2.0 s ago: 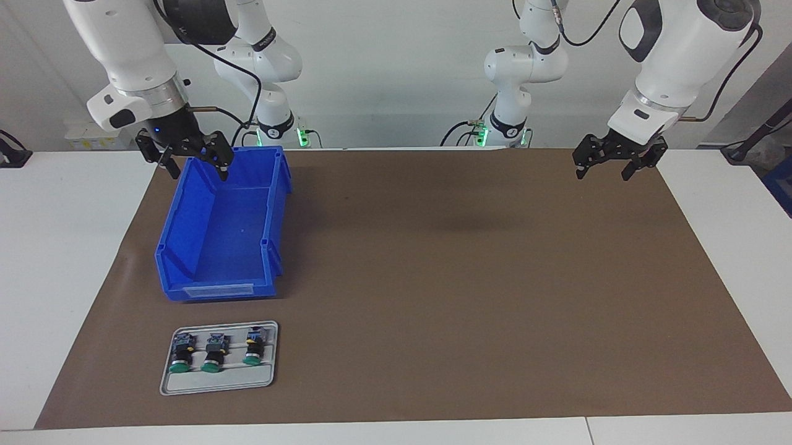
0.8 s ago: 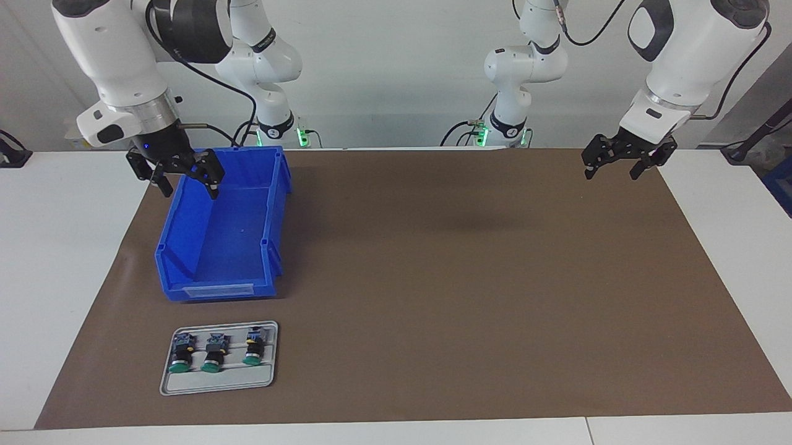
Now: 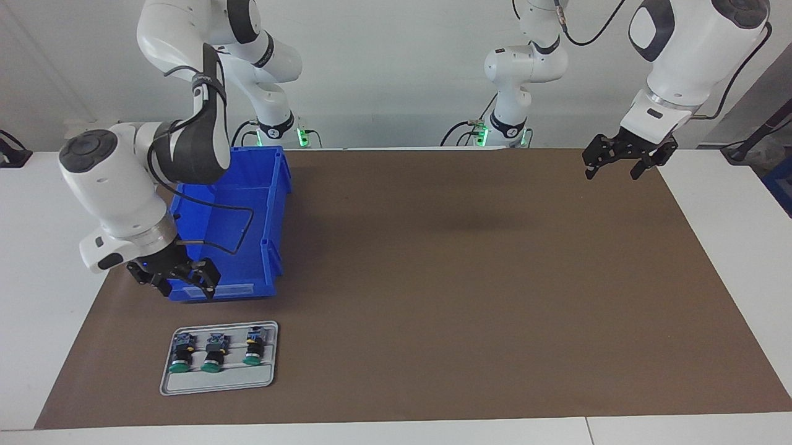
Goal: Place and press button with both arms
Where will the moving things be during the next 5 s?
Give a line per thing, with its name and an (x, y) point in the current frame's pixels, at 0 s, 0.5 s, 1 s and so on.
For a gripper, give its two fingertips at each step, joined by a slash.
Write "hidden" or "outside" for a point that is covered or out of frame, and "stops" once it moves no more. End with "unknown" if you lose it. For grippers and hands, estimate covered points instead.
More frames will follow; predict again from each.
green push button: (214, 354) (214, 354) (214, 354) (214, 354) (214, 354) (213, 350) (225, 337) (288, 318) (364, 287) (413, 259) (430, 253)
robot's right gripper: (170, 292)/(210, 295) (177, 331)/(216, 330) (188, 345)/(225, 342) (193, 351)/(227, 349) (202, 350)/(232, 348) (207, 350)/(223, 349) (217, 329)/(233, 331) (290, 309)/(303, 317) (365, 281)/(372, 294) (416, 255)/(418, 267) (433, 250)/(435, 262)

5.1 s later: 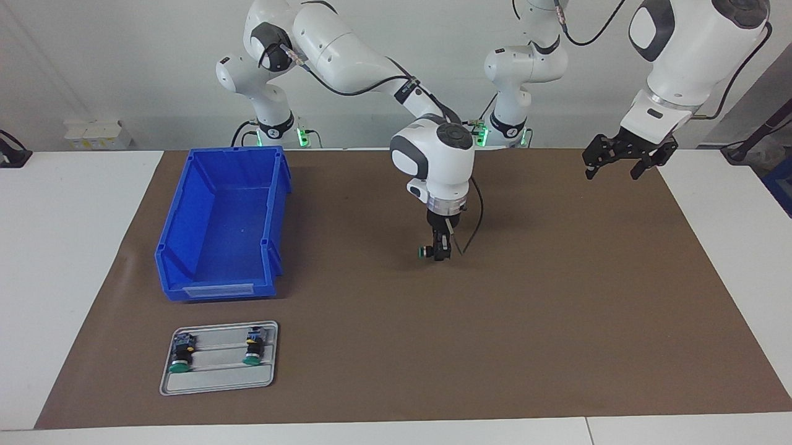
robot's left gripper: (592, 175)/(634, 175) (591, 175)/(634, 175) (585, 175)/(628, 176) (569, 177)/(611, 191) (512, 187)/(546, 212) (452, 192)/(474, 220) (435, 196)/(448, 224) (423, 208)/(430, 236) (424, 218)/(431, 245) (422, 225)/(429, 252) (424, 228)/(431, 254)
robot's right gripper: (437, 249)/(438, 260) (440, 245)/(443, 257) (440, 232)/(445, 256) (419, 227)/(426, 252) (354, 207)/(368, 233) (276, 194)/(301, 214) (207, 193)/(241, 205) (173, 181)/(213, 190) (172, 179)/(216, 184) (179, 170)/(223, 174) (178, 167)/(222, 171)

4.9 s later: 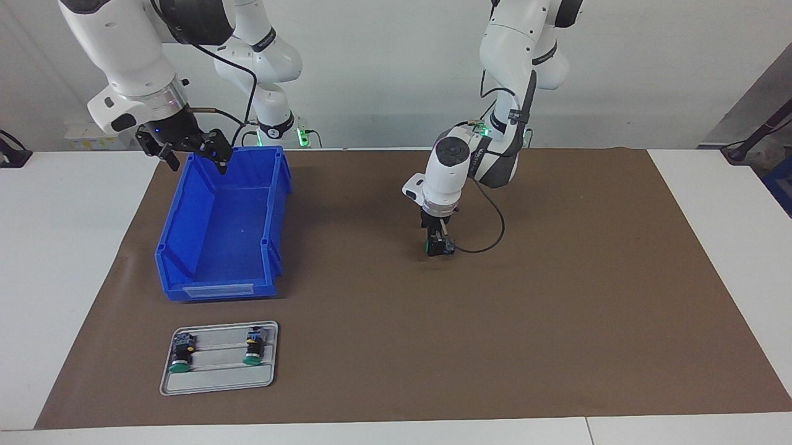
green push button: (439, 247) (439, 247) (440, 245) (446, 252) (453, 256) (464, 258) (479, 253) (490, 247) (487, 237) (473, 232) (468, 227)
robot's left gripper: (424, 228)/(431, 254) (425, 230)/(432, 255) (427, 239)/(430, 252) (430, 245)/(433, 256) (440, 259)/(448, 270) (449, 262)/(459, 273) (472, 252)/(481, 265) (476, 245)/(484, 259) (476, 235)/(484, 247) (463, 226)/(471, 238) (458, 220)/(465, 232)

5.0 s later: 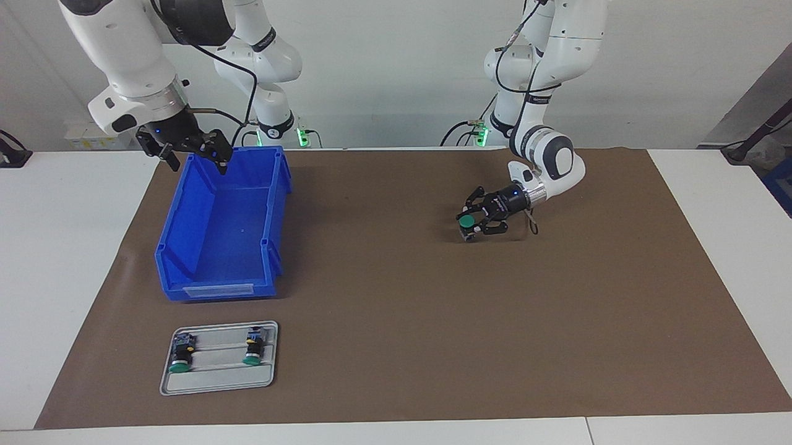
robot's left gripper: (458, 220)/(466, 232) (456, 217)/(463, 229) (454, 215)/(461, 226) (454, 213)/(463, 227) (454, 209)/(467, 230) (455, 207)/(472, 233) (452, 206)/(469, 232) (449, 204)/(464, 230) (451, 204)/(467, 230) (455, 202)/(475, 227) (469, 205)/(494, 233)

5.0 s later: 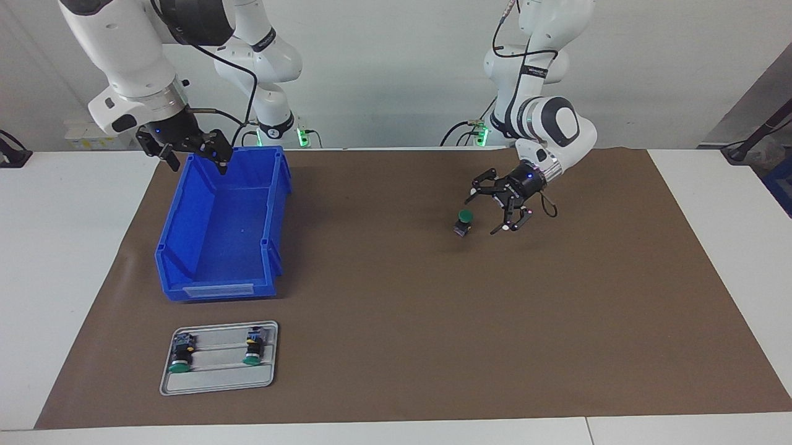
robot's left gripper: (468, 205)/(493, 233) (483, 201)/(507, 233) (502, 192)/(515, 227) (527, 176)/(537, 210) (524, 156)/(554, 184) (506, 168)/(548, 182) (485, 178)/(512, 183) (480, 197)/(480, 197) (469, 210)/(469, 210) stops

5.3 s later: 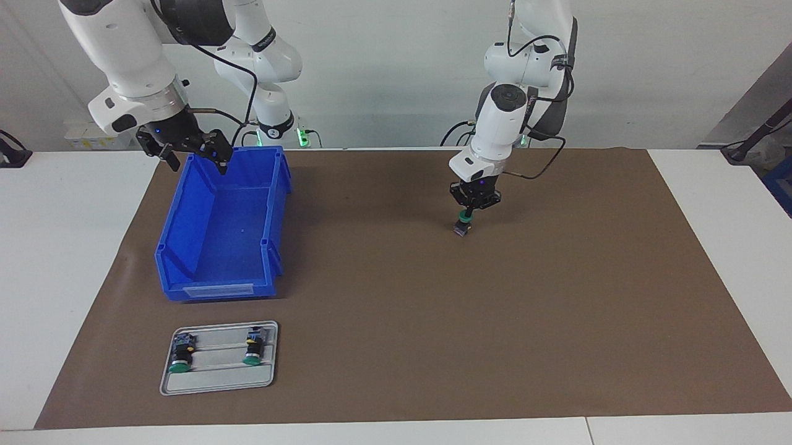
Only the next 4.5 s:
robot's left gripper: (467, 214)/(467, 214) (467, 214)/(467, 214) (467, 215)/(467, 215) (464, 217)/(468, 218) (470, 215)/(478, 216) (543, 193)/(553, 195) (590, 154)/(603, 155) (593, 164)/(636, 164) (591, 177)/(635, 177) (584, 171)/(628, 171)
robot's right gripper: (179, 167)/(223, 171) (179, 167)/(223, 171) (179, 167)/(223, 171) (179, 167)/(223, 171) (179, 167)/(223, 171) (179, 167)/(223, 171) (179, 167)/(223, 170) (181, 167)/(225, 170) (198, 169)/(241, 173) (247, 172)/(287, 178)

